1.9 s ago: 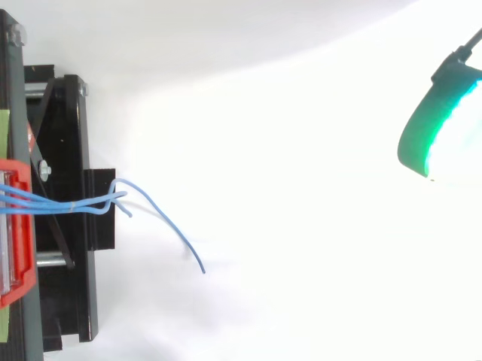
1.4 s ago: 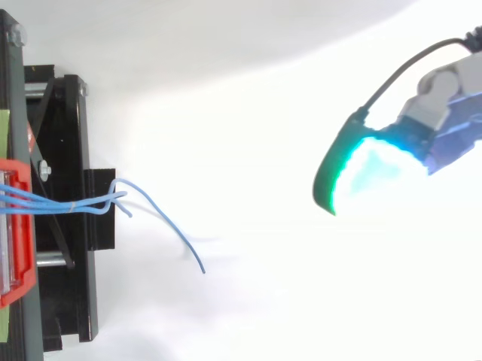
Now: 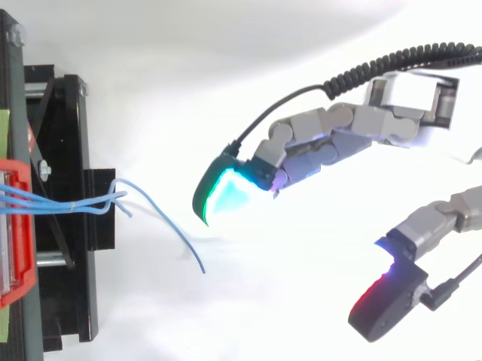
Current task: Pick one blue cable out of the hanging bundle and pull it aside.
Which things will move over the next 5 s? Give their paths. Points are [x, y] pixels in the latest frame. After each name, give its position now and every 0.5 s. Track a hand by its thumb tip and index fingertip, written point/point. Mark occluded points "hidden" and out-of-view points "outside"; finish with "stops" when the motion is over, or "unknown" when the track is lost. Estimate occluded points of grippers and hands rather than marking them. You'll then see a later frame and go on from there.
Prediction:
robot hand: [347, 320]/[221, 231] [305, 243]/[208, 153] [231, 214]/[168, 141] [169, 215]/[120, 158] [139, 247]/[86, 184] [123, 253]/[71, 197] [109, 252]/[61, 208] [104, 243]/[59, 203] [104, 265]/[61, 218] [111, 279]/[70, 236] [107, 271]/[74, 237]

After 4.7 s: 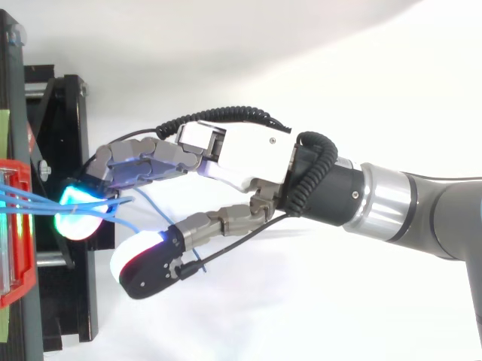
blue cable: [69, 207] [71, 201] [72, 195] [74, 187] [80, 178] [88, 167] [98, 160] [97, 171] [102, 175] [103, 172] [106, 171]
blue cable: [72, 212] [75, 205] [77, 197] [80, 188] [84, 179] [88, 170] [95, 163] [96, 174] [98, 179] stops
long blue cable: [115, 199] [117, 193] [120, 187] [122, 178] [123, 169] [124, 161] [124, 152] [124, 163] [124, 169] stops
robot hand: [115, 276]/[76, 239] [101, 267]/[72, 235] [87, 258]/[69, 230] [82, 245]/[70, 220] [84, 227]/[79, 210] [86, 206]/[90, 203] [89, 188]/[99, 193] [94, 198]/[103, 200] [102, 211]/[110, 205] [105, 216]/[111, 205] [99, 201]/[116, 204]

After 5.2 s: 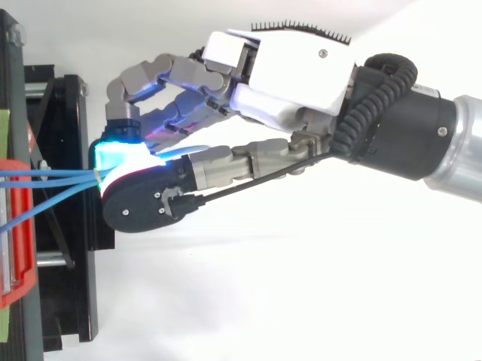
blue cable: [107, 170] [110, 165] [112, 161] [115, 159] [124, 158] [131, 157] [126, 156] [121, 154] [130, 151] [132, 151] [142, 142]
blue cable: [101, 176] [105, 171] [106, 168] [106, 168] [106, 168] [107, 168] [106, 167] [106, 165] [107, 162] [107, 161] [108, 156]
long blue cable: [123, 171] [118, 185] [114, 190] [109, 190] [106, 191] [103, 189] [96, 170] [89, 150] [87, 147] stops
robot hand: [97, 201]/[117, 202] [115, 228]/[120, 202] [111, 215]/[120, 201] [99, 190]/[118, 199] [114, 217]/[119, 199] [125, 237]/[120, 199] [120, 230]/[119, 197] [116, 223]/[119, 194] [110, 188]/[121, 192] [106, 180]/[123, 190] [123, 199]/[129, 182]

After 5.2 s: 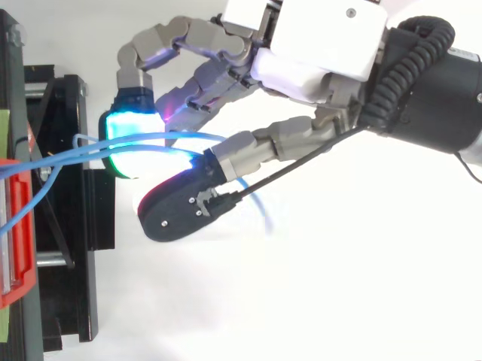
blue cable: [149, 136] [148, 135] [142, 136] [143, 131] [142, 132] [133, 133] [136, 133] [136, 134] [136, 136] [135, 137] [132, 138]
blue cable: [109, 153] [108, 152] [107, 154] [105, 150] [104, 151] [104, 152] [103, 153] [102, 153] [85, 178] [69, 196] [60, 197]
robot hand: [135, 211]/[133, 178] [118, 175]/[130, 178] [116, 182]/[130, 178] [123, 183]/[134, 171] [109, 151]/[132, 170] [114, 174]/[128, 170] [113, 161]/[131, 171] [113, 162]/[134, 169] [129, 192]/[140, 172] [130, 193]/[139, 173] [115, 165]/[131, 171]

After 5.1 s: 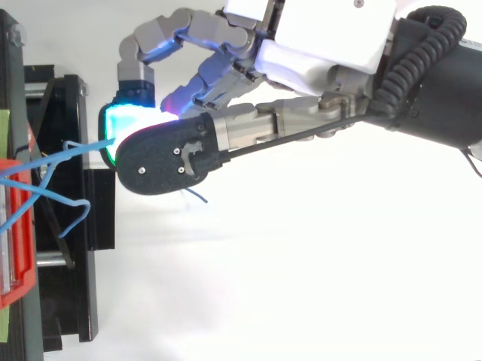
blue cable: [132, 138] [132, 137] [130, 162] [130, 181] stops
blue cable: [59, 198] [69, 198] stops
robot hand: [111, 159]/[130, 171] [113, 158]/[140, 165] [154, 180]/[175, 183] [181, 197]/[197, 198] [184, 201]/[198, 200] stops

